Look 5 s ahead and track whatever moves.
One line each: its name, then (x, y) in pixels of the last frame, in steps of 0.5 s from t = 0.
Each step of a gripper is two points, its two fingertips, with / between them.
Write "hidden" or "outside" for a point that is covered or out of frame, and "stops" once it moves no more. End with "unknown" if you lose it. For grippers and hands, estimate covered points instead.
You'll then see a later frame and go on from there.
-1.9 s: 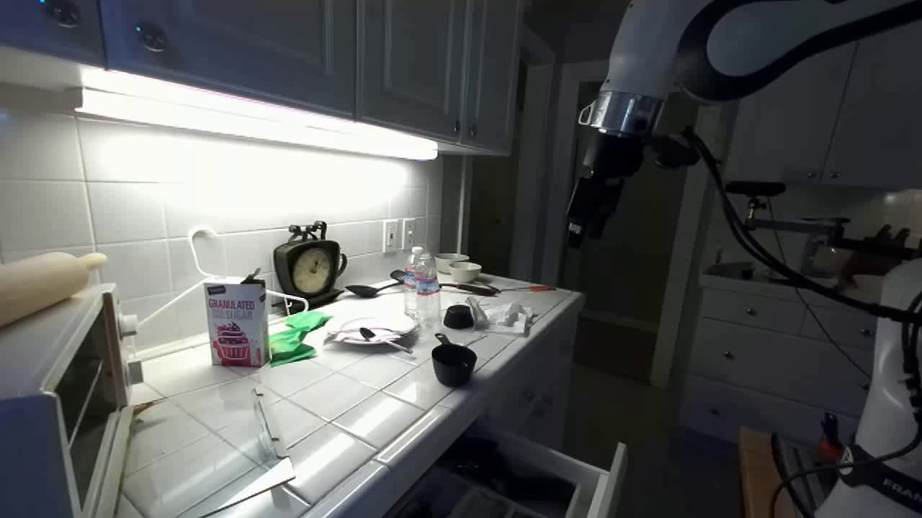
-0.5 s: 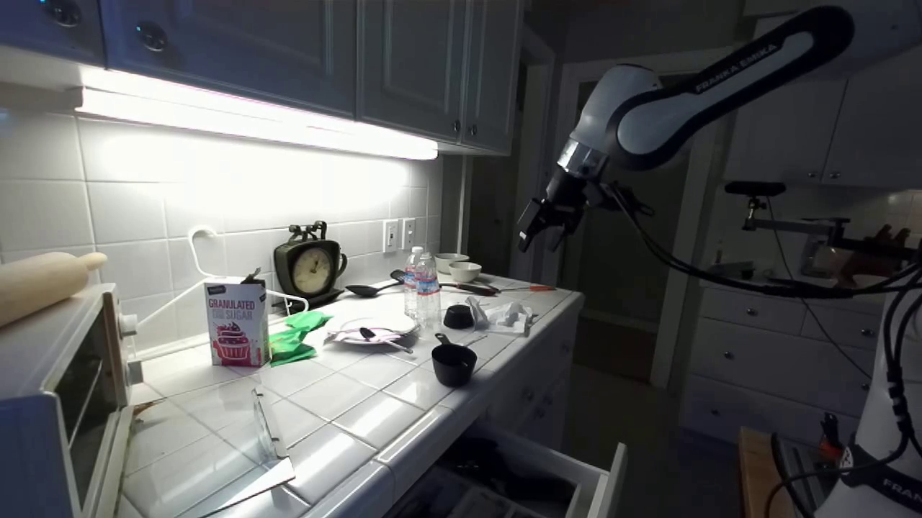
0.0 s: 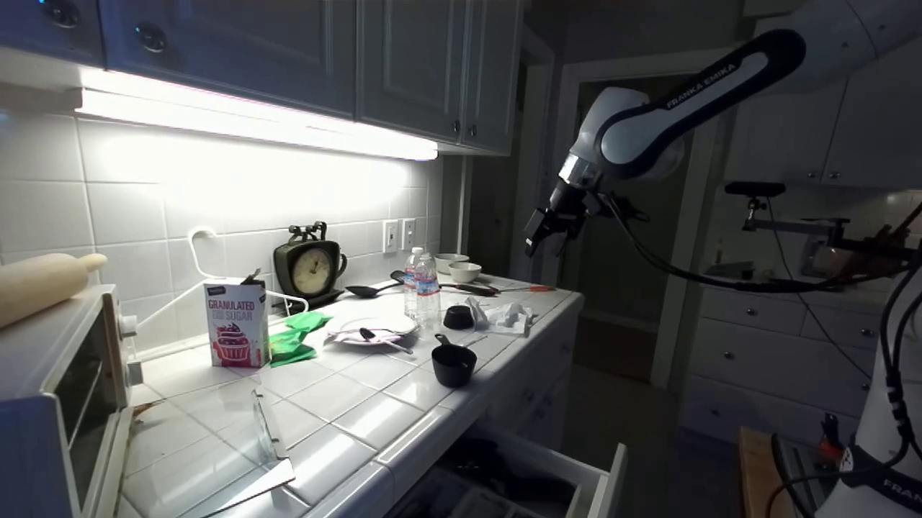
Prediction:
gripper: (553, 254)/(528, 255) (555, 260)/(528, 261) (536, 273)/(512, 277) (519, 283)/(502, 292) (511, 294)/(492, 303) (503, 303)/(484, 313) (509, 309)/(490, 321) (515, 316)/(497, 328) (511, 320)/(498, 329) (508, 324)/(505, 326) (509, 332)/(509, 332)

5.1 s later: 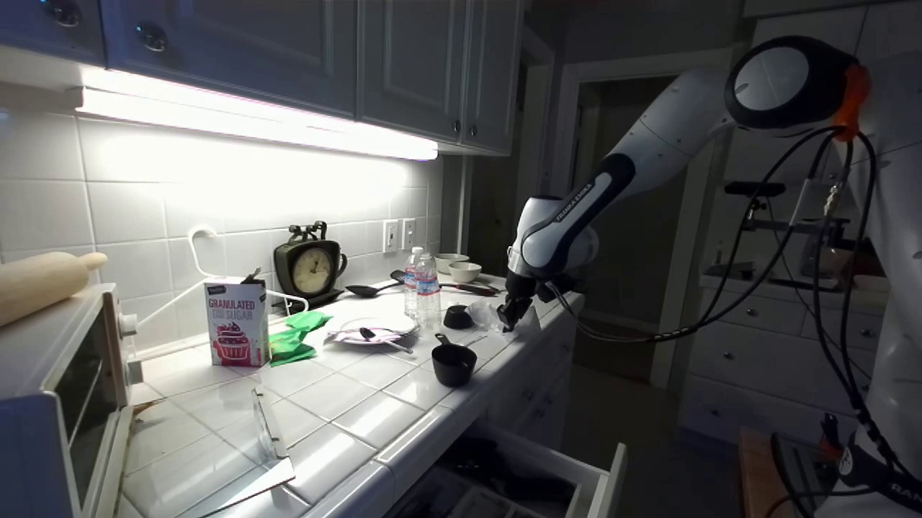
white paper towel: (503, 319) (496, 323) (496, 326) (510, 327) (517, 326) (508, 332) (497, 336) (505, 333) (517, 327) (512, 334) (493, 340)
gripper: (507, 334)/(507, 334) (497, 340)/(497, 340) (497, 343)/(497, 343) (520, 333)/(520, 333) (523, 332)/(523, 332) (502, 340)/(502, 341) (494, 347)/(494, 347) (509, 339)/(509, 339) (527, 332)/(527, 332) (504, 341)/(504, 341) (486, 350)/(486, 350)

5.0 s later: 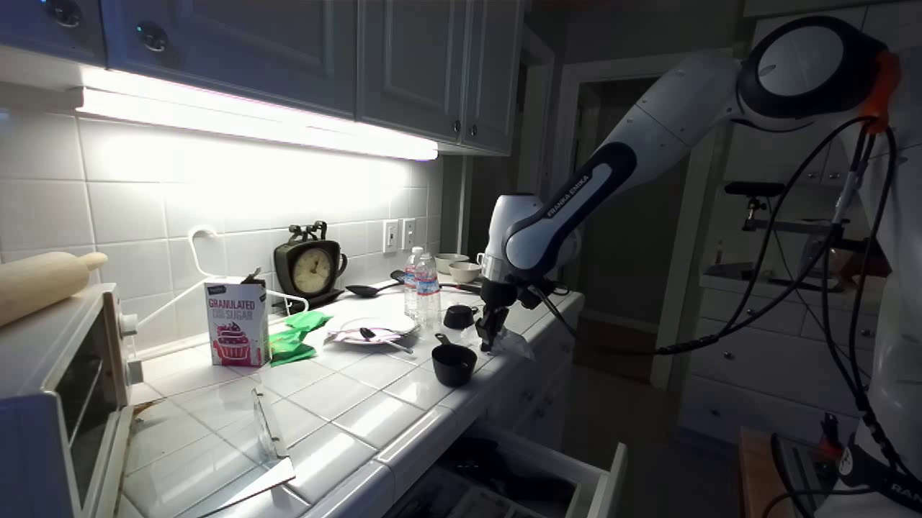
white paper towel: (493, 340) (493, 339) (491, 330) (500, 322) (500, 325) (500, 328) (500, 329) (499, 329) (492, 333) (488, 339) (499, 339)
gripper: (486, 350)/(486, 350) (484, 343)/(482, 344) (484, 312)/(471, 319) (505, 299)/(481, 306) (517, 300)/(492, 305) (530, 314)/(503, 321) (517, 319)/(491, 325) (506, 330)/(488, 335) (494, 337)/(490, 339) (489, 350)/(489, 350) (502, 349)/(502, 349)

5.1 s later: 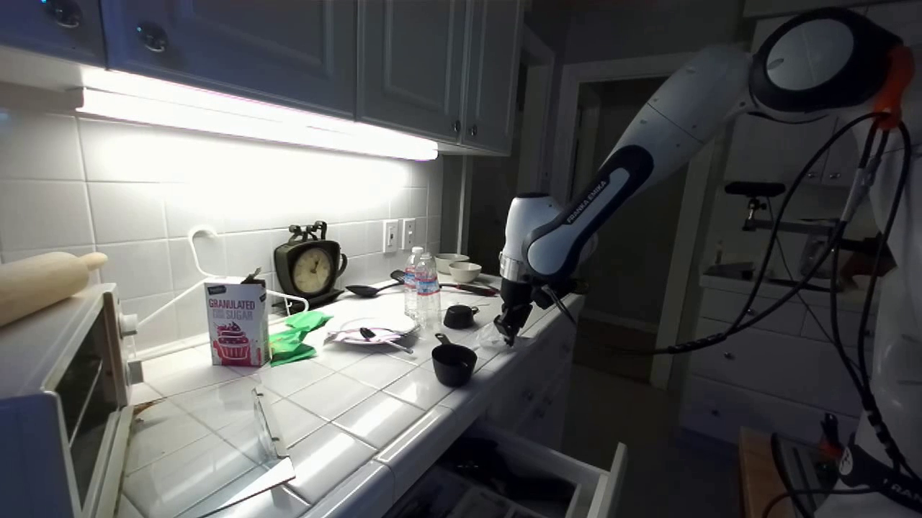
white paper towel: (503, 338) (524, 328) (531, 322) (520, 325) (500, 337) (487, 342) (487, 340) (491, 335) stops
gripper: (509, 345)/(508, 345) (529, 332)/(529, 333) (538, 325)/(538, 326) (527, 331)/(526, 331) (502, 347)/(501, 347) (484, 352)/(484, 352) (477, 347)/(477, 348) (490, 338)/(489, 338) (503, 342)/(503, 343) (491, 351)/(491, 351) (499, 333)/(499, 334)

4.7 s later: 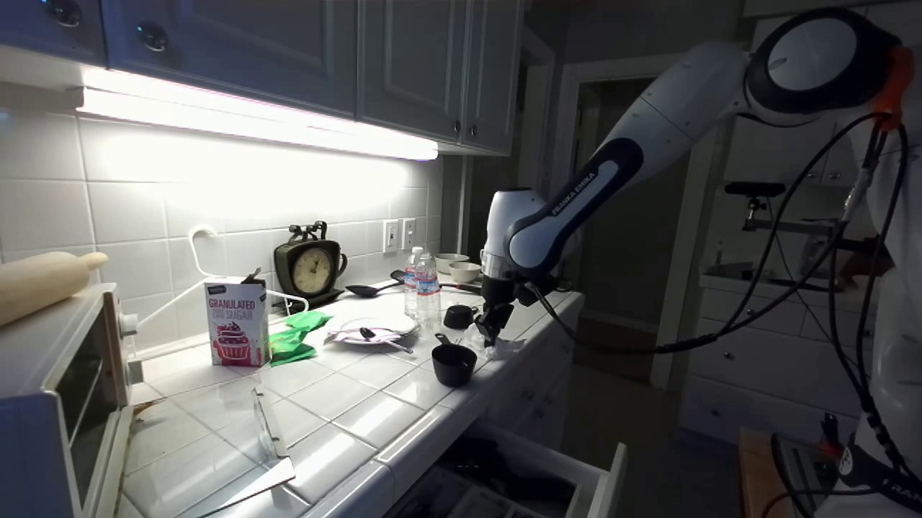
white paper towel: (488, 342) (503, 337) (513, 336) (514, 350) (514, 351) (528, 345) (542, 338) (537, 335) (524, 332) (510, 328) (494, 329)
gripper: (490, 346)/(489, 347) (508, 328)/(507, 329) (517, 338)/(516, 339) (513, 356)/(513, 356) (504, 363)/(504, 363) (527, 350)/(527, 351) (542, 344)/(541, 344) (541, 344)/(541, 344) (519, 320)/(518, 320) (511, 321)/(510, 321) (501, 331)/(500, 331)

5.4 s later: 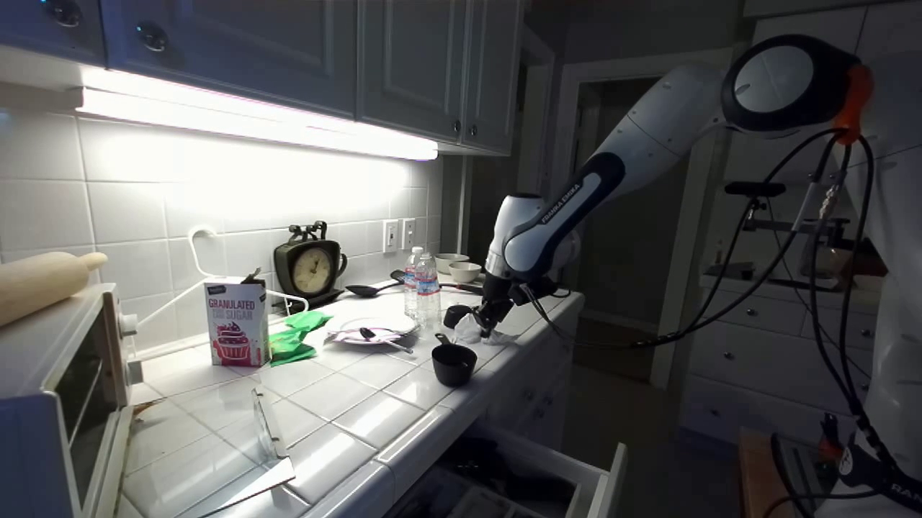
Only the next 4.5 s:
white paper towel: (480, 332) (478, 333) (476, 315) (472, 299) (476, 294) (488, 293) (491, 291) (482, 288) (472, 297) (484, 318)
gripper: (486, 337)/(486, 337) (481, 338)/(480, 339) (492, 320)/(483, 325) (494, 294)/(474, 301) (500, 296)/(478, 298) (507, 286)/(493, 296) (501, 290)/(497, 293) (488, 285)/(483, 289) (490, 289)/(474, 300) (503, 311)/(484, 323)

